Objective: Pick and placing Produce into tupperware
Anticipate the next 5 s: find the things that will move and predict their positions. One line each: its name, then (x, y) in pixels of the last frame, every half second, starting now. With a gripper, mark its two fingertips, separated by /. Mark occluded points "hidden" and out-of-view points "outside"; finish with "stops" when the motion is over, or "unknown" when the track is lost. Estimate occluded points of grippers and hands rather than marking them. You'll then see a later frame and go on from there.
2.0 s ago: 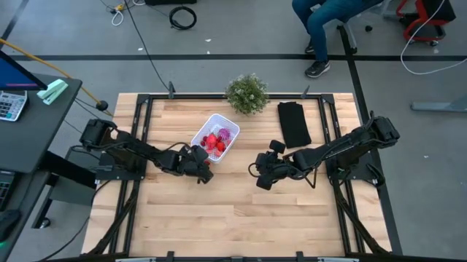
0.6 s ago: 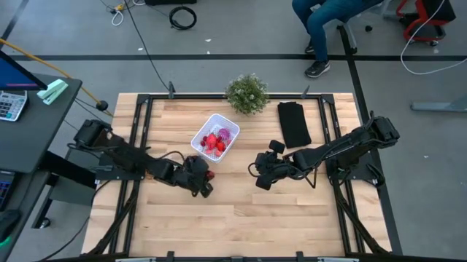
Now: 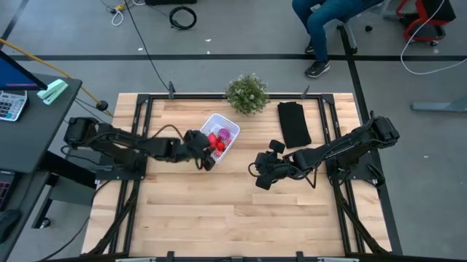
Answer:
robot's left gripper: (213, 145)/(215, 149) (211, 143)/(214, 147) (214, 135)/(216, 139) (196, 135)/(198, 138) (165, 131)/(168, 134) (178, 144)/(179, 147) (181, 147)/(182, 150) stops
robot's right gripper: (255, 164)/(257, 158) (255, 164)/(257, 158) (256, 164)/(258, 158) (257, 171)/(258, 165) (289, 156)/(291, 151) (298, 156)/(300, 150) (303, 148)/(305, 142) (296, 161)/(297, 155) (292, 168)/(291, 162) (288, 161)/(287, 154) (288, 156)/(288, 150)

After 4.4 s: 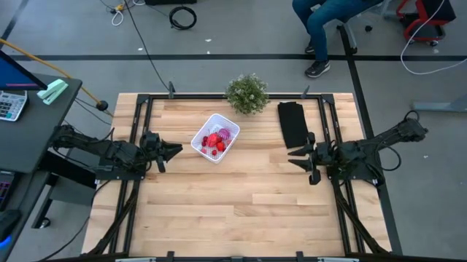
robot's right gripper: (288, 161)/(287, 155) (287, 159)/(287, 153) (294, 153)/(293, 147) stops

